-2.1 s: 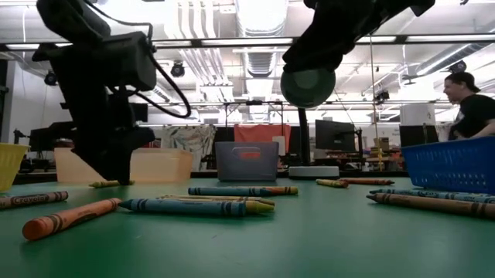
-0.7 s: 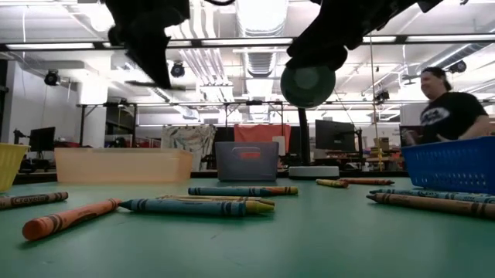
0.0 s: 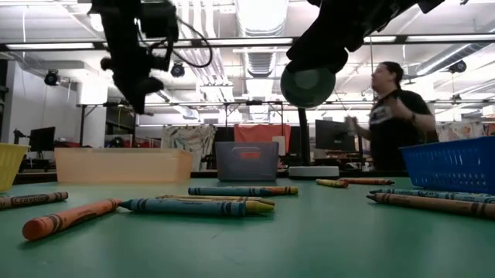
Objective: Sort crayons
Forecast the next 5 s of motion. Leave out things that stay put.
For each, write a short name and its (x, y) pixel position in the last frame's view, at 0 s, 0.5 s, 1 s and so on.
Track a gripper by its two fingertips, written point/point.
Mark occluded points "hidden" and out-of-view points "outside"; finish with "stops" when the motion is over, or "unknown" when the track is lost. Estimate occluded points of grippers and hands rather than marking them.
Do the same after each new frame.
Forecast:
robot's left gripper: (139, 113)/(139, 113) (132, 149)/(132, 149) (128, 155)/(131, 158) (153, 141)/(157, 143) (193, 102)/(196, 99) (204, 83)/(205, 77) (203, 68)/(203, 61) (185, 35)/(183, 26) (173, 31)/(169, 21) (174, 50)/(172, 42) (185, 51)/(183, 41)
robot's right gripper: (288, 56)/(287, 67) (271, 48)/(272, 56) (264, 64)/(265, 69) (268, 72)/(270, 78) (259, 32)/(261, 39) (250, 48)/(253, 55) (224, 82)/(228, 86) (205, 75)/(211, 79) (211, 99)/(214, 100) (277, 133)/(275, 131) (300, 169)/(296, 166)

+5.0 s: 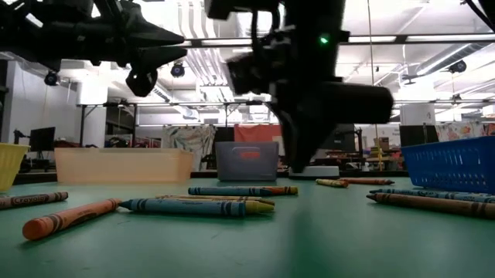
yellow crayon: (265, 190) (265, 190) (265, 190) (265, 190) (265, 190) (262, 189) (256, 159) (240, 102) (217, 41) (210, 35) (206, 42)
orange crayon: (73, 219) (73, 219) (73, 219) (73, 219) (73, 219) (69, 216) (65, 215) stops
robot's left gripper: (185, 51)/(183, 41) (194, 72)/(194, 64) (196, 72)/(196, 64) (196, 72)/(196, 64) (196, 72)/(196, 64) (196, 72)/(196, 64) (196, 72)/(197, 65) (197, 69)/(196, 62) (199, 46)/(195, 32) (209, 35)/(205, 22) (207, 35)/(207, 34)
robot's right gripper: (300, 169)/(296, 166) (297, 173)/(293, 171) (298, 175)/(293, 170) (295, 182)/(290, 177) (286, 190)/(283, 184) (283, 201)/(282, 199) (276, 174)/(276, 174) (253, 122)/(253, 122) (219, 50)/(219, 50) (209, 57)/(209, 57) (208, 58)/(209, 58)

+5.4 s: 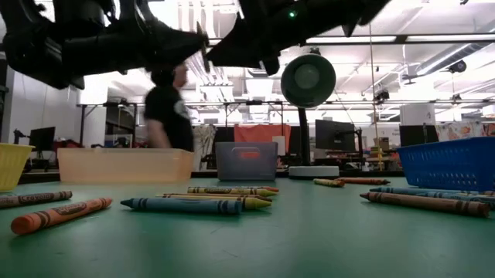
yellow crayon: (203, 48) (153, 94) hidden hidden hidden hidden hidden hidden hidden hidden hidden
robot's left gripper: (206, 44)/(206, 44) (138, 110)/(138, 110) (132, 137)/(133, 137) (122, 141)/(125, 142) (153, 97)/(155, 96) (162, 83)/(164, 81) (165, 86)/(167, 85) (173, 76)/(174, 75) (175, 69)/(176, 69) (172, 72)/(173, 71) (180, 71)/(181, 69)
robot's right gripper: (210, 58)/(214, 62) (214, 53)/(221, 57) (213, 50)/(220, 55) (213, 50)/(220, 54) (211, 48)/(216, 53) (293, 93)/(295, 99) (339, 109)/(343, 112) (335, 127)/(339, 127) (352, 139)/(355, 137) (355, 139)/(358, 138) (363, 159)/(366, 156)

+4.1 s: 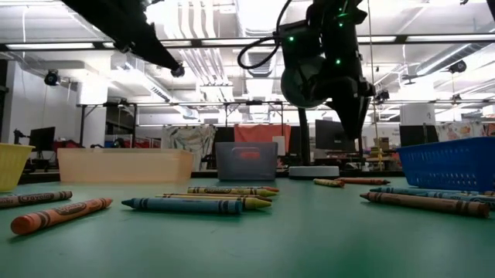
brown crayon: (374, 179) (374, 179) (374, 179) (374, 179) (375, 179) (379, 179) (377, 179) (375, 179) (377, 179) (379, 180) (377, 151)
orange crayon: (363, 181) (363, 181) (363, 181) (361, 181) (355, 181) (338, 181) (330, 181) stops
robot's left gripper: (174, 67)/(175, 67) (175, 73)/(176, 72) (181, 69)/(182, 68) (183, 67)/(184, 65) (186, 62)/(187, 60) (187, 61)/(187, 59) (187, 61)/(187, 59) (188, 59)/(188, 57) stops
robot's right gripper: (353, 138)/(357, 136) (361, 142)/(363, 141) (359, 163)/(362, 160) (370, 179)/(373, 176) (352, 182)/(356, 181) (352, 179)/(352, 179) (385, 160)/(385, 160) (372, 165)/(377, 163) (371, 181)/(379, 178) (376, 183)/(376, 183) (370, 150)/(370, 150)

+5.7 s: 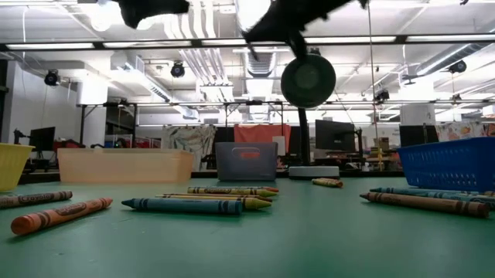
brown crayon: (251, 45) (242, 95) (238, 130) (239, 138) hidden hidden hidden hidden hidden hidden hidden
robot's left gripper: (185, 7)/(186, 4) outside (158, 12)/(159, 11) (158, 22)/(159, 20) (160, 25)/(160, 23) (157, 36)/(156, 29) (95, 15)/(95, 5) (22, 29)/(20, 20) outside outside outside
robot's right gripper: (245, 38)/(245, 39) (236, 88)/(236, 88) (235, 124)/(235, 124) (239, 136)/(240, 136) (228, 123)/(233, 121) (228, 65)/(230, 65) (269, 35)/(268, 36) (299, 28)/(297, 30) (334, 26)/(329, 28) (354, 53)/(348, 53) (354, 53)/(347, 54)

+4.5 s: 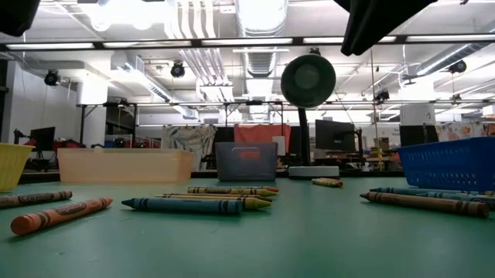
brown crayon: (32, 199) (32, 199) (32, 199) (32, 199) (66, 200) (99, 199) (110, 198) stops
blue crayon: hidden hidden hidden hidden (28, 205) (32, 206) (35, 206) stops
orange crayon: hidden hidden hidden hidden (2, 198) (3, 199) (38, 158) (94, 87) (149, 17) (164, 12) (167, 8)
robot's left gripper: outside outside outside outside outside outside (8, 159)/(9, 159) (127, 8)/(127, 8) (156, 16)/(156, 16) (166, 16)/(166, 16) outside
robot's right gripper: (354, 53)/(348, 53) (354, 53)/(347, 54) (351, 52)/(346, 53) (353, 63)/(347, 63) (351, 62)/(345, 63) (348, 60)/(343, 61) (366, 92)/(359, 91) (317, 96)/(312, 95) (272, 72)/(270, 71) (264, 34)/(263, 35) (265, 34)/(264, 37)

